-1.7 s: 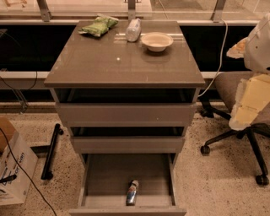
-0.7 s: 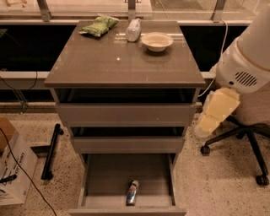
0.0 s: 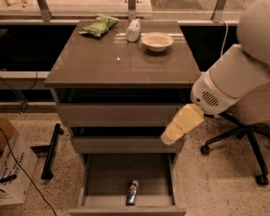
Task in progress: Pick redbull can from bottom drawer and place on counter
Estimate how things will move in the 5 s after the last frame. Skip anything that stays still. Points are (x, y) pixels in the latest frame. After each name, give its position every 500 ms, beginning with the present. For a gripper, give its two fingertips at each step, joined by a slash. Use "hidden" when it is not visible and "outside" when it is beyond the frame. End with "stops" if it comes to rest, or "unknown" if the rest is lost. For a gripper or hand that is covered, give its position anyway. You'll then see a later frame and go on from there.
robot gripper: (165, 140)/(195, 94) (155, 143)/(187, 105) (145, 145)/(179, 116) (134, 148)/(170, 129) (126, 151)/(162, 140) (124, 155)/(160, 147) (119, 158)/(156, 154) (115, 161)/(153, 162) (115, 164)/(151, 171) (117, 165)/(150, 176) (118, 166)/(150, 180)

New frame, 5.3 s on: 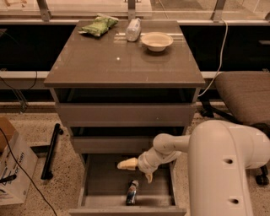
blue and silver Red Bull can: (132, 193) (132, 193) (132, 193) (132, 193) (130, 192) (130, 192) (132, 193) (133, 184) (136, 180) (148, 176) (160, 166)
robot gripper: (119, 166)/(150, 182) (120, 171)/(149, 191) (121, 175)/(146, 197) (121, 178)/(143, 199) (122, 184)/(136, 198) (123, 189)/(133, 198) (126, 190)/(136, 199) (127, 183)/(136, 191) (130, 179)/(139, 188) (141, 177)/(151, 184) (153, 168)/(161, 174)

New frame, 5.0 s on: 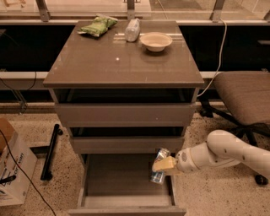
blue and silver Red Bull can: (160, 166) (172, 145) (179, 116) (184, 91) (186, 85) (189, 77) (191, 65) (193, 59) (194, 58) (191, 55) (181, 50)
robot gripper: (153, 168)/(161, 174) (165, 149)/(172, 153) (171, 122)/(178, 122) (174, 99)/(182, 96) (176, 94)/(184, 91) (178, 86)/(185, 82) (180, 73)/(186, 70) (184, 66)/(190, 63) (185, 65)/(191, 61) (182, 62)/(188, 58) (173, 58)/(178, 54)

